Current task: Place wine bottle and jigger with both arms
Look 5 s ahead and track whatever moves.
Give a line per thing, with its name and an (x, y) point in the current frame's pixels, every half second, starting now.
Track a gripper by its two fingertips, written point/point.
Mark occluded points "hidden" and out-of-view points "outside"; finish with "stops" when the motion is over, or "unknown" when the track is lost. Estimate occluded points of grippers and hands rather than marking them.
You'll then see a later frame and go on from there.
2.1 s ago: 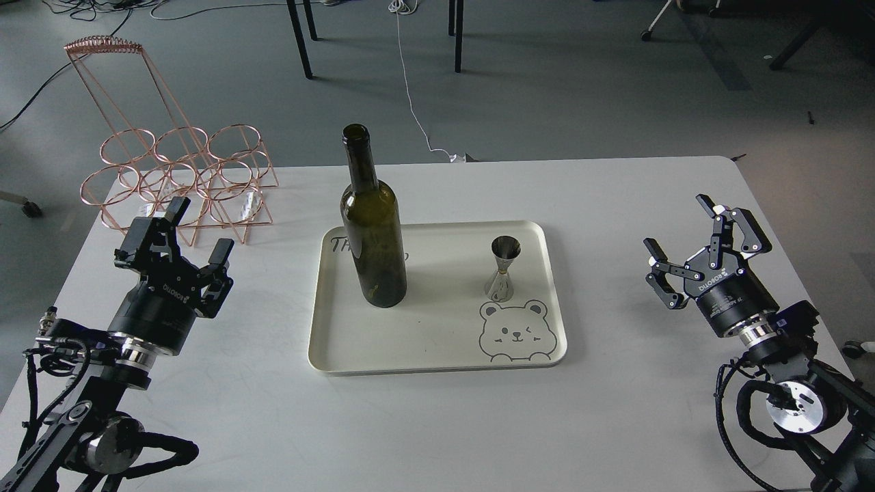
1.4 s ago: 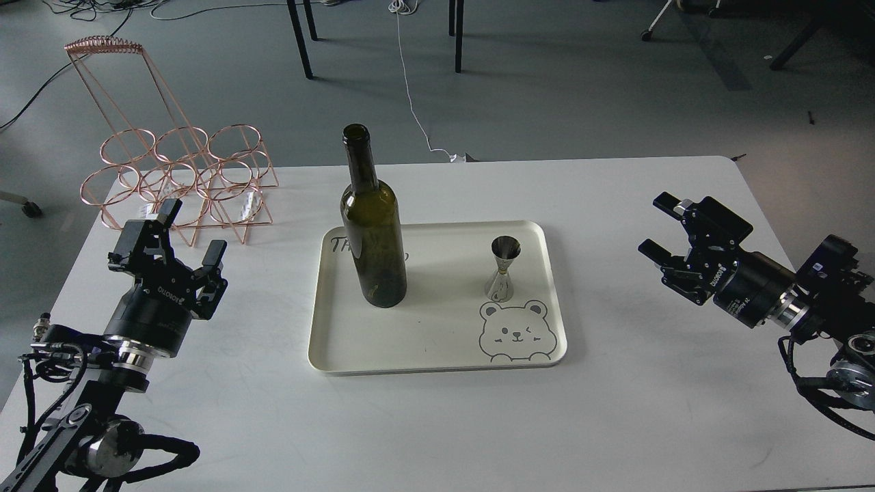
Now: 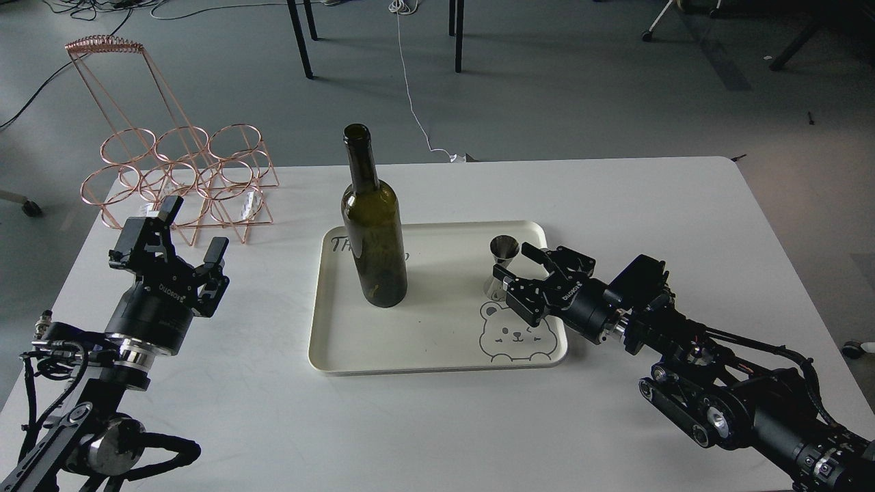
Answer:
steel jigger: (502, 268) (500, 268) (502, 267) (499, 261) (549, 199) (655, 229) (665, 245) (666, 251) stops
robot's right gripper: (496, 269)/(521, 250) (488, 269)/(509, 253) (490, 265)/(505, 253) (488, 256)/(497, 250) (527, 196)/(537, 190) (647, 220)/(658, 216) (665, 238)/(677, 235) (650, 240)/(668, 237) (639, 244)/(682, 235) (700, 274)/(746, 260) (723, 148)/(735, 171)

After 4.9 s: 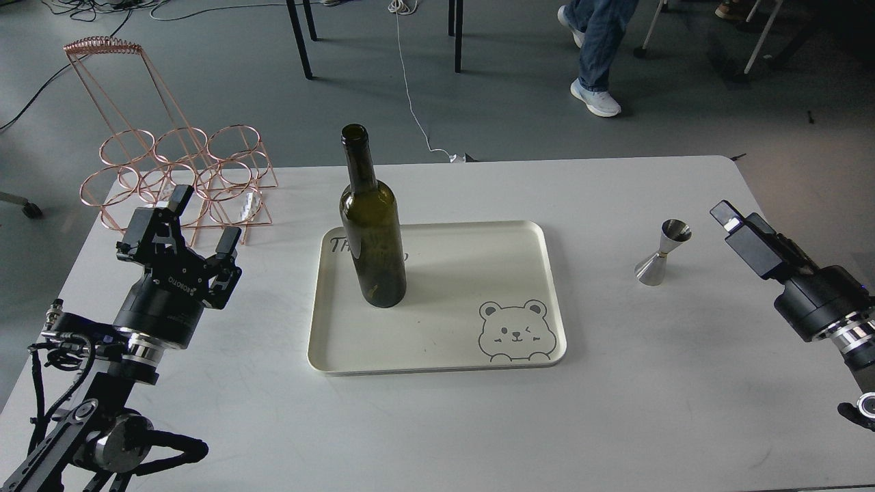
dark green wine bottle: (373, 228) (373, 228) (373, 228) (373, 228) (373, 228) (373, 228) (373, 228) (373, 228) (378, 232) (341, 123) (221, 83)
robot's left gripper: (184, 188)/(231, 226) (184, 185)/(231, 223) (182, 176)/(231, 215) (174, 162)/(219, 200) (249, 171)/(224, 171) (323, 179)/(281, 134) (389, 193)/(352, 148) (399, 177)/(371, 148) (393, 162)/(386, 155) (360, 35)/(352, 27) outside
robot's right gripper: (719, 215)/(749, 224) (702, 23)/(675, 74) (614, 114)/(573, 159) (610, 166)/(571, 213) (623, 177)/(582, 221) stops

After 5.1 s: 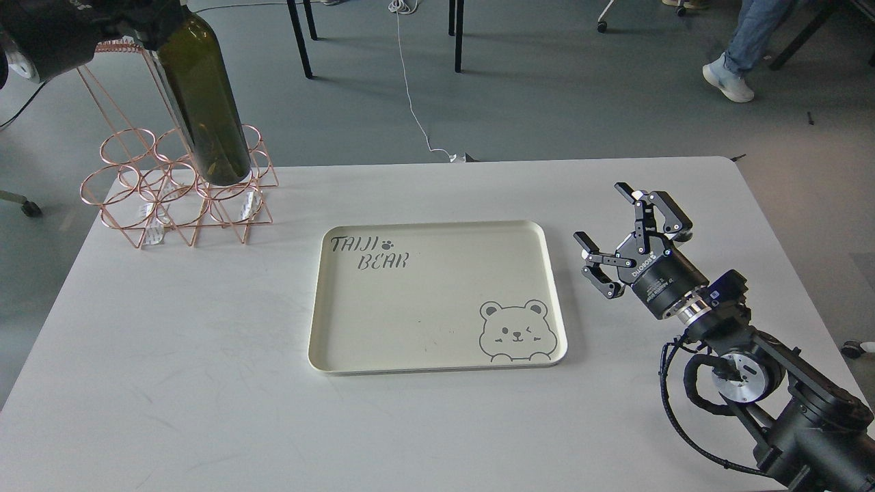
dark green wine bottle: (198, 79) (185, 96) (194, 98) (191, 104) (199, 119) (210, 133) (217, 144) (219, 154) stops
robot's left gripper: outside outside (181, 0)/outside (178, 9)/(166, 5) (188, 30)/(175, 26) (203, 49)/(189, 45) (215, 68)/(199, 63) (220, 85)/(203, 79) (231, 97)/(188, 83) (216, 87)/(212, 86) (233, 100)/(184, 83)

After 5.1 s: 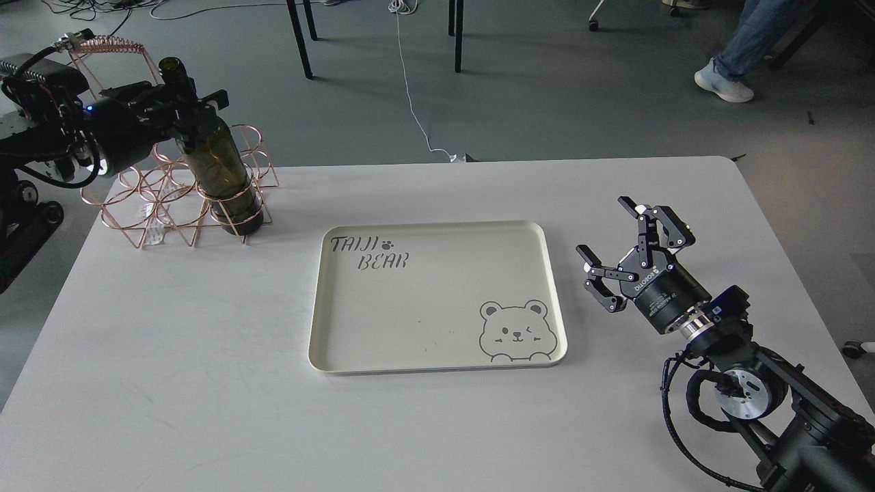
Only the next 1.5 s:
robot's left gripper: (230, 100)/(179, 83) (220, 85)/(167, 67) outside outside
robot's right gripper: (624, 197)/(583, 241) (624, 198)/(583, 242) (628, 185)/(584, 229) (638, 170)/(589, 211)

